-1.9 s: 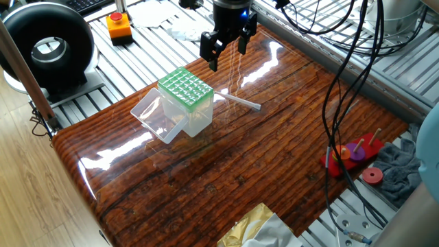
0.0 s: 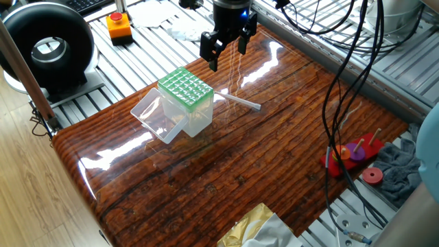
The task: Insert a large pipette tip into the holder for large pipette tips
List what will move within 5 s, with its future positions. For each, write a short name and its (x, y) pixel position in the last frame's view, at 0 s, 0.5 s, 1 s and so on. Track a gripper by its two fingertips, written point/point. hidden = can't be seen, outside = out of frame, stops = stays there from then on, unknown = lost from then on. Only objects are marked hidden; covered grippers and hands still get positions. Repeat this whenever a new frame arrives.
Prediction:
gripper: (216, 68)/(242, 53) (216, 68)/(242, 53) (216, 68)/(242, 53) (223, 66)/(235, 60) (213, 58)/(213, 57) (207, 55)/(208, 54) (210, 53)/(210, 53) (223, 54)/(224, 54) (230, 55)/(230, 54) (229, 53)/(229, 52) (229, 47)/(230, 46)

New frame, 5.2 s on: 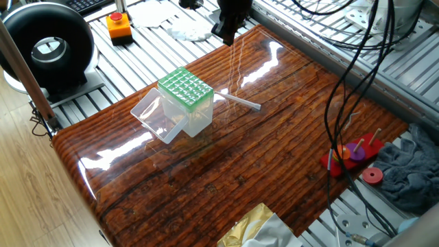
gripper: (229, 44)/(229, 44) (228, 41)/(228, 41) (221, 45)/(221, 45) (202, 36)/(203, 36) (182, 20)/(183, 20) (182, 23)/(182, 23) (187, 26)/(187, 25) (187, 27)/(188, 26) (191, 27)/(191, 26) (215, 34)/(215, 34) (235, 44)/(236, 44)

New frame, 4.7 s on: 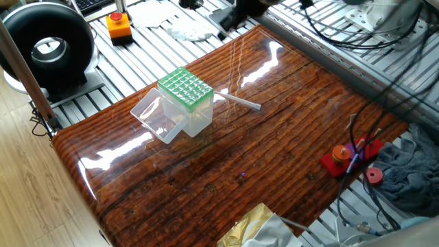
gripper: (222, 38)/(222, 37) (241, 47)/(241, 47) (248, 52)/(248, 52) (255, 59)/(256, 59) (262, 61)/(263, 61) (263, 62)/(263, 61) (261, 64)/(261, 64) (255, 68)/(255, 68) (253, 70)/(253, 70) (256, 75)/(256, 75) (258, 78)/(258, 78)

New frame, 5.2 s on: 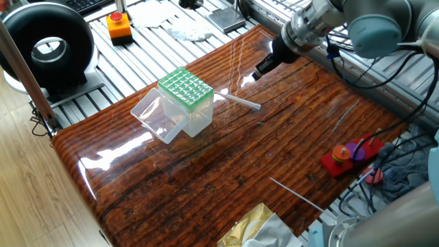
gripper: (256, 77)/(256, 77) (251, 75)/(251, 75) (240, 77)/(241, 77) (234, 84)/(234, 84) (239, 89)/(240, 89) (241, 91)/(241, 91) (243, 95)/(243, 95) (241, 90)/(241, 90) (246, 89)/(246, 89) (247, 92)/(248, 92) (251, 98)/(251, 98)

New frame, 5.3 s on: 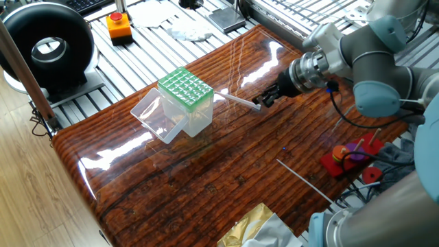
gripper: (254, 99)/(254, 99) (258, 97)/(258, 96) (255, 89)/(255, 89) (250, 92)/(251, 92) (250, 96)/(250, 96) (251, 101)/(254, 98) (249, 102)/(255, 96) (249, 104)/(255, 96) (249, 102)/(255, 94) stops

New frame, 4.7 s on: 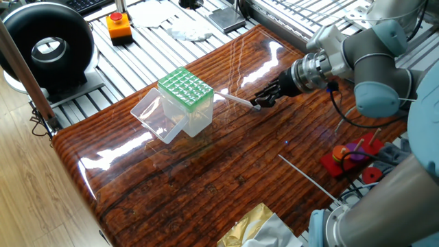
large translucent pipette tip: (239, 100) (239, 100) (239, 100) (239, 99) (240, 97) (239, 96) (240, 89) (244, 87) (254, 90) (268, 83) (274, 73)
gripper: (252, 101)/(257, 94) (251, 101)/(255, 96) (250, 101)/(254, 96) (250, 100)/(253, 96) (251, 99)/(252, 97) (252, 99)/(252, 98) (250, 92)/(250, 92) (253, 87)/(253, 87) (266, 95)/(266, 95) (281, 83)/(282, 82) (283, 76)/(284, 76)

